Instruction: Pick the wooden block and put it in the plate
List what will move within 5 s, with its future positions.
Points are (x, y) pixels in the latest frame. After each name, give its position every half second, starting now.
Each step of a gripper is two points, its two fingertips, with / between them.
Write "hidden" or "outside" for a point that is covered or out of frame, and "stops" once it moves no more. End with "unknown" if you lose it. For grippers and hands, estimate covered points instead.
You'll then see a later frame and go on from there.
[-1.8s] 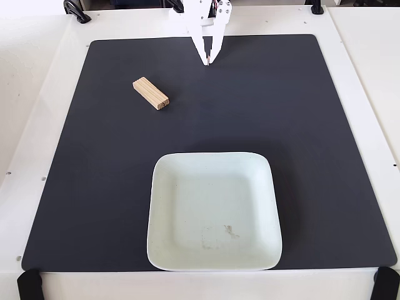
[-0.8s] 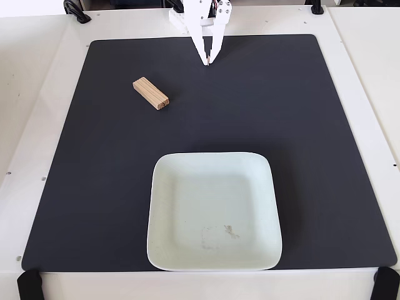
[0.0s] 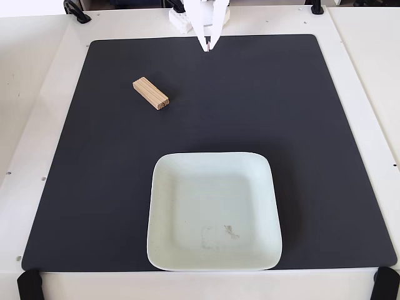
wooden block: (151, 93) (151, 93) (151, 93) (151, 93) (151, 93) (151, 93) (151, 93) (151, 93) (149, 95) (151, 95) (166, 91)
white robot gripper: (206, 51)/(210, 50) outside outside (160, 38)/(159, 39) (161, 50)/(152, 58) (158, 67)/(138, 84) (155, 80)/(136, 97) (160, 83)/(142, 101) (156, 88)/(140, 102) (155, 91)/(142, 103) (168, 86)/(161, 97)

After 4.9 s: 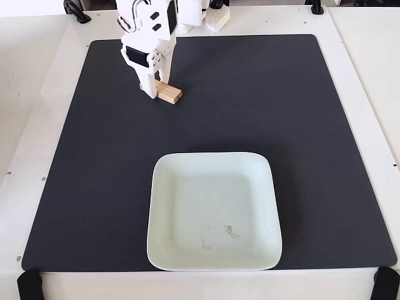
wooden block: (161, 91) (187, 89) (214, 87) (226, 129) (235, 161) (221, 164) (201, 180) (179, 213) stops
white robot gripper: (164, 85)/(154, 98) (183, 88)/(191, 94) (202, 92)/(228, 91) (213, 136)/(242, 134) (220, 166)/(250, 164) (207, 169)/(236, 168) (195, 170)/(231, 169) (194, 169)/(247, 167) (199, 169)/(204, 167) (199, 101)/(204, 99) (205, 69)/(210, 67)

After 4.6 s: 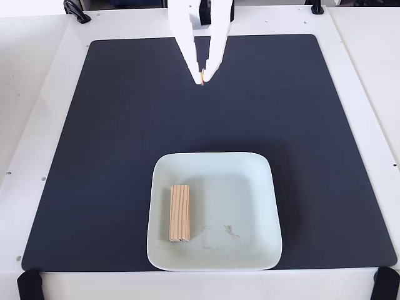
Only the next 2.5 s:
white robot gripper: (199, 84)/(204, 82) (206, 65)/(211, 64) (210, 59)/(214, 58) (207, 66)/(211, 64) stops

